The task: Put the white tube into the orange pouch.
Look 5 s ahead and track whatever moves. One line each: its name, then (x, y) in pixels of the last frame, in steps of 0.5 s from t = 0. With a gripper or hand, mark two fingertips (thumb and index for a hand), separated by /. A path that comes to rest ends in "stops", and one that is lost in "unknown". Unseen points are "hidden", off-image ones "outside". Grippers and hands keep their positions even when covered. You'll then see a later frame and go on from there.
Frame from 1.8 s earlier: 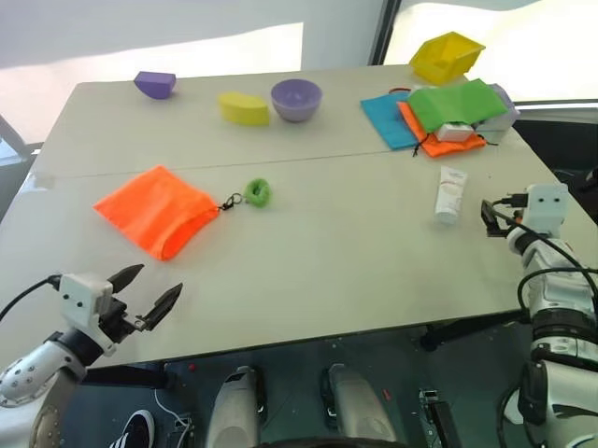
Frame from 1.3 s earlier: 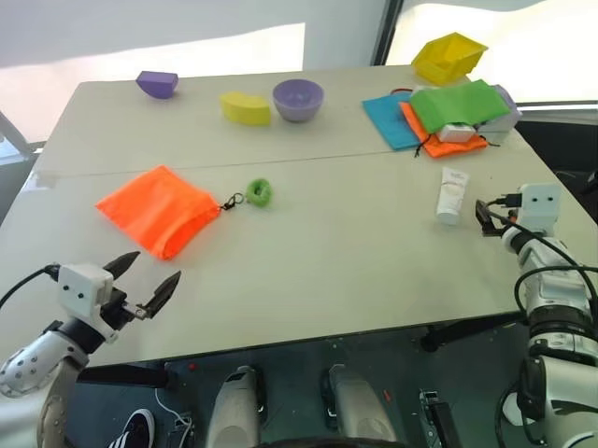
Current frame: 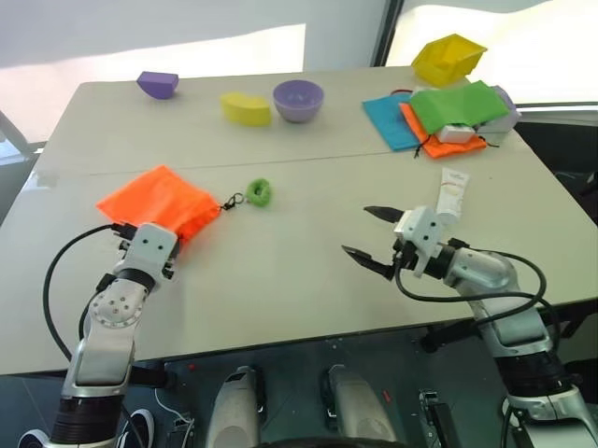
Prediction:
orange drawstring pouch: (159, 211) (165, 205) (167, 213) (169, 218) (170, 218) (172, 218) (173, 218) (166, 220) (162, 221) (163, 222) (165, 226)
white tube: (450, 195) (450, 195) (450, 195) (450, 195) (450, 195) (453, 194) (362, 216) (340, 219) (348, 214) stops
left gripper: (162, 228)/(178, 237) (195, 230)/(201, 232) (194, 240)/(200, 242) (194, 245)/(202, 247) (200, 244)/(208, 245) (204, 243)/(212, 244) (200, 244)/(209, 245) (183, 251)/(191, 252) (182, 250)/(190, 251) (195, 247)/(204, 247) (200, 249)/(209, 250)
right gripper: (342, 245)/(363, 208) (345, 244)/(367, 208) (393, 219)/(422, 192) (430, 197)/(468, 180) (431, 204)/(465, 192) (436, 209)/(462, 203) (364, 242)/(384, 223) (347, 250)/(365, 221) (304, 246)/(316, 205) (233, 244)/(239, 203) (223, 235)/(226, 213)

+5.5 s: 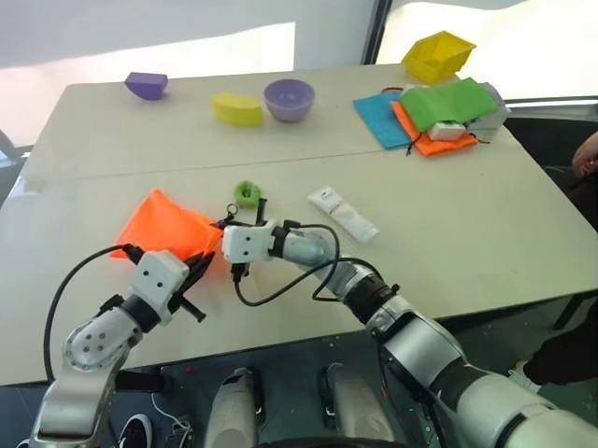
orange drawstring pouch: (167, 231) (198, 227) (227, 229) (255, 231) (258, 232) (262, 233) (264, 235) (266, 234) stops
white tube: (344, 214) (348, 214) (349, 214) (350, 214) (350, 214) (351, 214) (352, 214) (354, 215) (353, 215) (355, 235) (352, 281)
green plush keychain: (248, 194) (264, 199) (280, 206) (297, 212) (297, 212) (299, 214) (302, 215) (303, 215) (303, 215) (304, 218) (308, 219)
left gripper: (205, 252)/(215, 252) (226, 244)/(236, 244) (245, 248)/(254, 249) (263, 253)/(271, 255) (279, 258)/(288, 262) (281, 263)/(290, 267) (272, 262)/(280, 266) (273, 258)/(281, 261) (275, 258)/(284, 261) (278, 255)/(286, 259) (280, 252)/(288, 256)
right gripper: (213, 227)/(212, 223) (245, 222)/(244, 218) (271, 229)/(269, 223) (296, 235)/(294, 229) (308, 233)/(306, 227) (323, 239)/(326, 223) (347, 241)/(359, 215) (364, 237)/(382, 218) (364, 239)/(379, 223) (369, 259)/(386, 242) (375, 306)/(388, 282)
human hand: (586, 172)/(576, 175) (591, 177)/(583, 179) (590, 177)/(582, 180) (590, 177)/(581, 180) outside outside outside outside outside outside (596, 183)/(591, 187)

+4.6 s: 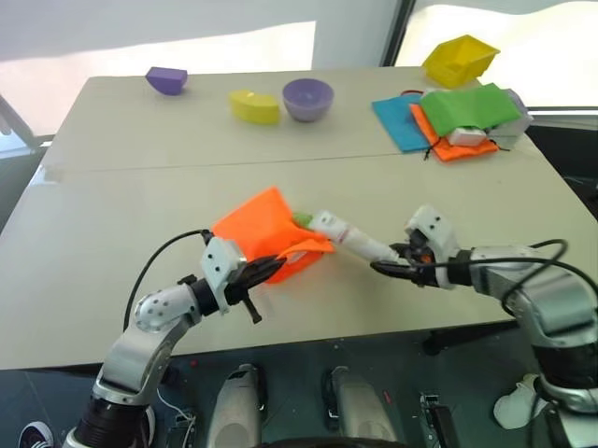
orange drawstring pouch: (271, 234) (270, 234) (268, 235) (269, 234) (266, 234) (262, 234) (259, 236) (257, 238) stops
white tube: (355, 240) (351, 291) (323, 280) (312, 265) hidden hidden hidden hidden hidden hidden hidden
green plush keychain: (305, 218) (309, 219) (310, 219) (310, 219) (309, 217) (307, 215) (305, 215) (302, 216) (300, 217) (301, 217) (323, 214)
left gripper: (278, 255)/(287, 259) (280, 252)/(288, 255) (280, 259)/(287, 262) (282, 263)/(290, 267) (285, 262)/(292, 267) (288, 260)/(294, 265) (284, 264)/(291, 269) (277, 270)/(285, 275) (271, 277)/(278, 281) (273, 275)/(282, 279) (274, 272)/(282, 276)
right gripper: (370, 264)/(388, 246) (376, 317)/(389, 291) (345, 304)/(357, 278) (335, 287)/(349, 264) (316, 279)/(327, 259) (292, 273)/(300, 256) (288, 254)/(301, 237) (300, 231)/(322, 212) (312, 208)/(344, 187) (301, 217)/(315, 205) (327, 214)/(332, 208)

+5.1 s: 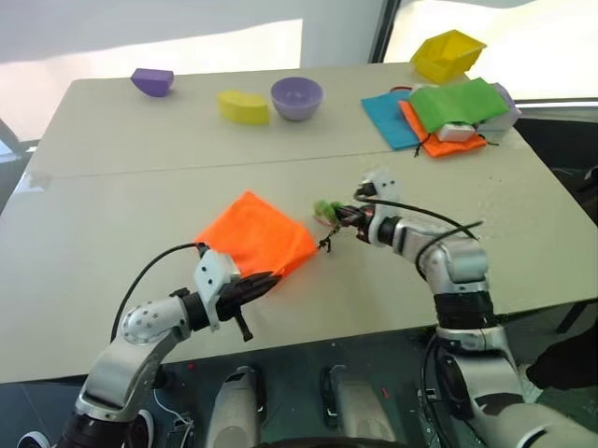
orange drawstring pouch: (256, 241) (258, 243) (269, 242) (263, 244) (259, 244) (259, 244) (262, 245) (255, 244) (253, 243) (248, 240) (259, 233)
green plush keychain: (328, 213) (337, 212) (349, 191) (346, 193) (342, 195) (339, 192) (338, 192) (349, 180) (373, 185) (396, 205) (372, 222)
left gripper: (274, 272)/(282, 275) (265, 259)/(276, 279) (291, 206)/(299, 224) (328, 216)/(336, 232) (334, 227)/(336, 231) (334, 228)/(336, 232) (338, 231)/(340, 236) (335, 237)/(337, 243) (310, 269)/(312, 275) (280, 290)/(281, 297) (291, 269)/(292, 281)
right gripper: (335, 213)/(337, 207) (344, 213)/(347, 207) (357, 194)/(361, 189) (353, 195)/(357, 189) (349, 198)/(353, 192) (348, 194)/(351, 189) (346, 193)/(349, 188) (355, 181)/(359, 175) (381, 181)/(386, 175) (401, 205)/(406, 200) (376, 220)/(380, 215)
human hand: outside outside outside (574, 149)/(563, 155) (550, 142)/(537, 147) (596, 164)/(590, 167) outside (582, 169)/(572, 174) (555, 162)/(543, 163) (585, 185)/(576, 189) outside

